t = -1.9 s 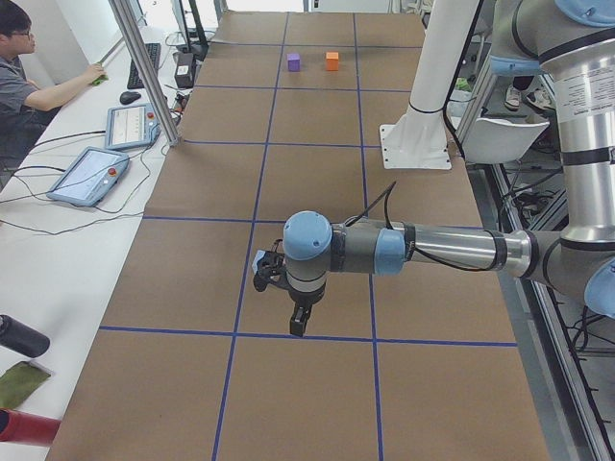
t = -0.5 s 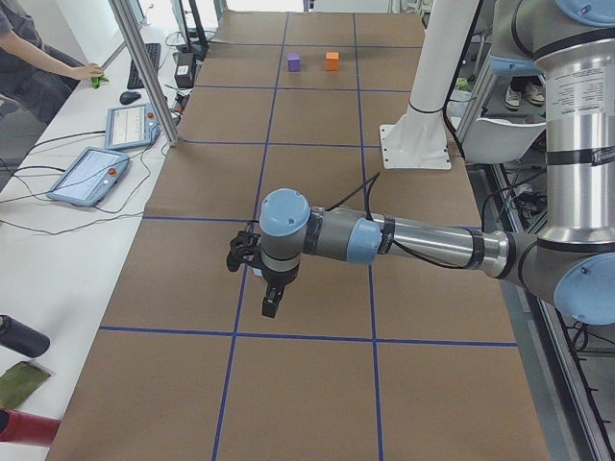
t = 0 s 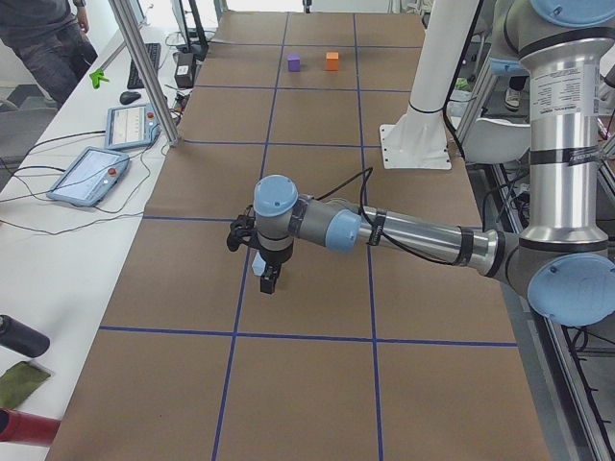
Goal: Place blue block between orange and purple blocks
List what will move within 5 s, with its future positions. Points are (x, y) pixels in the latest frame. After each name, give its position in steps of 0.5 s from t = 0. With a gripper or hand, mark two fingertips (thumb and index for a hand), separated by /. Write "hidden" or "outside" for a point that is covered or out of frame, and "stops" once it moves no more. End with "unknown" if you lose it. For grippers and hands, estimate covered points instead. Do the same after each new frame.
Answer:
light blue block: (264, 264) (264, 264) (264, 264) (265, 264) (265, 265) (265, 252) (264, 216) (278, 188) (292, 159) (303, 138) hidden
human hand with wristwatch on the right: (81, 28)/(86, 33) (77, 55)/(83, 58) (59, 85)/(64, 89) outside outside outside outside outside outside outside outside
robot's left gripper: (271, 290)/(282, 261) (276, 272)/(286, 245) (273, 267)/(283, 242) (263, 271)/(272, 247) (263, 274)/(272, 251) (262, 269)/(268, 254) (265, 221)/(268, 208) (291, 163)/(291, 153) (305, 141)/(304, 132) (305, 142)/(305, 128) (301, 137)/(304, 121)

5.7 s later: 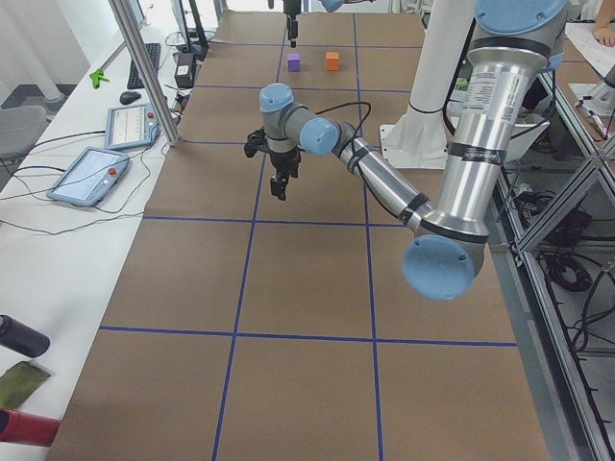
light blue block: hidden hidden (303, 138) (303, 138) (301, 135) (290, 112) (290, 66) (306, 44) (309, 49) (312, 54) (313, 59)
robot's left gripper: (282, 200)/(294, 179) (260, 280)/(278, 253) (272, 339)/(290, 306) (278, 345)/(295, 310) (281, 346)/(298, 311) (289, 348)/(302, 312) (288, 334)/(295, 297) stops
robot's right gripper: (284, 40)/(281, 34) (293, 81)/(289, 72) (293, 116)/(289, 103) (294, 137)/(289, 124) (295, 139)/(292, 131) (282, 112)/(281, 104) (284, 63)/(284, 57) (302, 44)/(302, 38) (304, 48)/(304, 43) (306, 55)/(306, 50) (308, 59)/(307, 53)

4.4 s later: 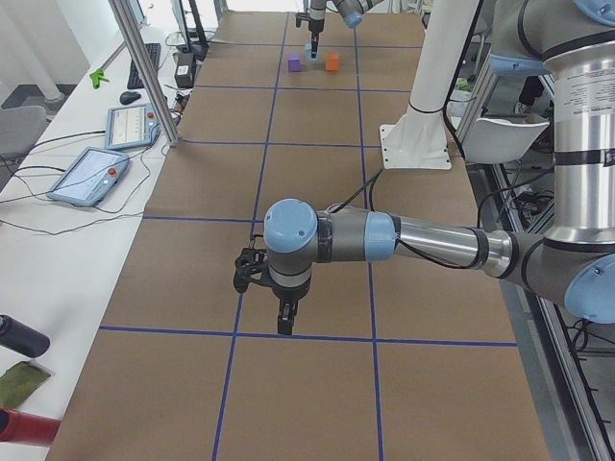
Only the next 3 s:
robot's right gripper: (305, 53)/(306, 48) (308, 59)/(307, 53) (307, 59)/(307, 51) (305, 49)/(304, 41) (301, 13)/(298, 5) outside outside

